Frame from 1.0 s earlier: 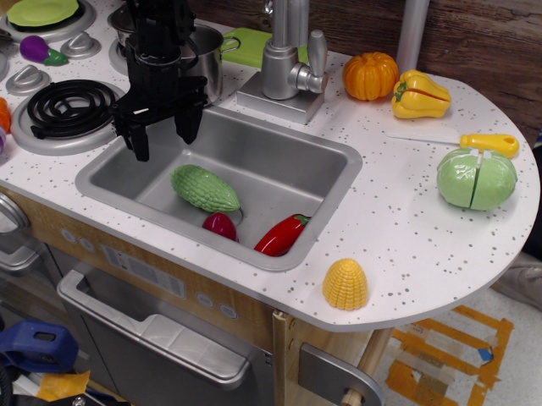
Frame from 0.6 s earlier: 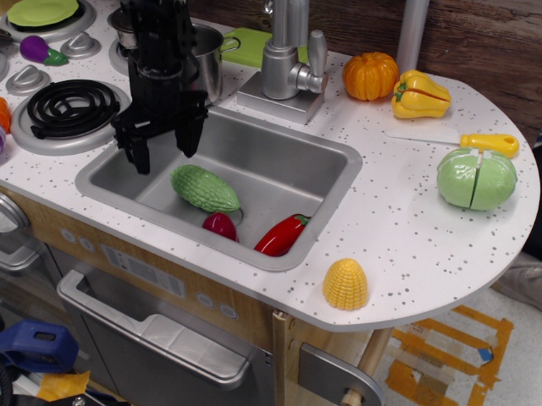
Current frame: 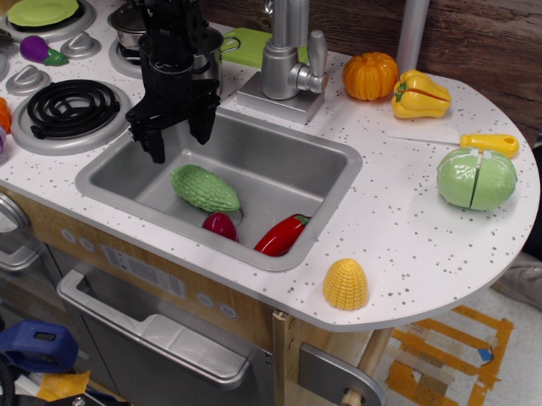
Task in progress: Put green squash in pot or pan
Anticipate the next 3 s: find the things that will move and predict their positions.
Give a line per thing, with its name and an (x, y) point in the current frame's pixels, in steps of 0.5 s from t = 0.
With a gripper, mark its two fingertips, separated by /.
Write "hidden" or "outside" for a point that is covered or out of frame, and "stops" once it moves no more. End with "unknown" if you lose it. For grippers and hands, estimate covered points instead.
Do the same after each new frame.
bumpy green squash: (205, 189) (205, 189) (208, 188) (207, 186) (189, 177) (145, 135) (113, 79)
black robot gripper: (159, 162)/(202, 143) (181, 182)/(221, 160) (196, 206)/(234, 182) (197, 213)/(232, 188) (171, 201)/(210, 182) (123, 157)/(168, 141) (87, 98)/(135, 85)

